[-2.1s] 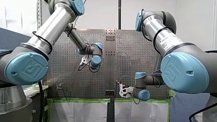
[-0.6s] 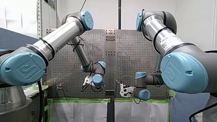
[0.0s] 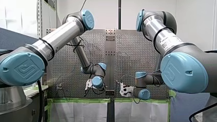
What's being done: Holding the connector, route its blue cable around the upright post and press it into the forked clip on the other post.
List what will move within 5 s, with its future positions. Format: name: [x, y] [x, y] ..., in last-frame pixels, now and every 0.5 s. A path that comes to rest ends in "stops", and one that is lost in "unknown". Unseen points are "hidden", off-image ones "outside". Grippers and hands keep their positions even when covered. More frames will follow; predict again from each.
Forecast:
robot's left gripper: [103, 88] [104, 90] [105, 90] [104, 87] [105, 87] [107, 86] [107, 86] [107, 86] [108, 85] stops
robot's right gripper: [125, 88] [125, 88] [127, 88] [128, 88] [128, 88] [129, 87] [131, 86] [132, 85] [134, 85] [136, 84] [137, 84]

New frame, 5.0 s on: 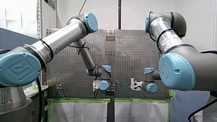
robot's left gripper: [109, 84] [110, 83] [110, 82] [109, 81] [110, 81] [110, 85] [110, 83] [111, 83] [113, 83] stops
robot's right gripper: [137, 84] [137, 83] [137, 83] [137, 82] [138, 82] [138, 82] [140, 81] stops

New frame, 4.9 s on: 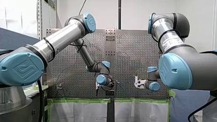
robot's left gripper: [113, 84] [115, 83] [115, 86] [117, 87] [116, 84] [116, 84] [116, 85] [114, 87] stops
robot's right gripper: [141, 82] [141, 82] [141, 82] [141, 82] [141, 82] [141, 83] [141, 84] [139, 87] [138, 84] [137, 81] [136, 82]

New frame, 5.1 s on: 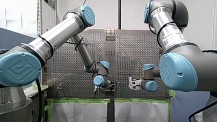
robot's left gripper: [113, 87] [112, 86] [113, 85] [111, 85] [109, 86] [108, 85] [107, 85] [109, 84] [110, 83] [110, 85] [111, 83]
robot's right gripper: [136, 82] [135, 85] [135, 85] [133, 86] [131, 86] [131, 86] [132, 85] [136, 84] [137, 86] [138, 85] [138, 84]

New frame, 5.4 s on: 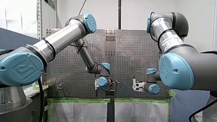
robot's left gripper: [111, 83] [111, 83] [111, 83] [111, 86] [112, 84] [113, 82] [113, 83] [113, 85] [114, 84] [115, 87] [117, 85]

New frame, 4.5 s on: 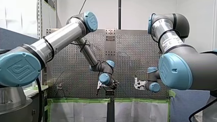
robot's left gripper: [115, 87] [117, 85] [117, 85] [117, 84] [117, 79] [116, 73] [112, 66] [109, 63] [105, 59] [101, 55] [95, 60]

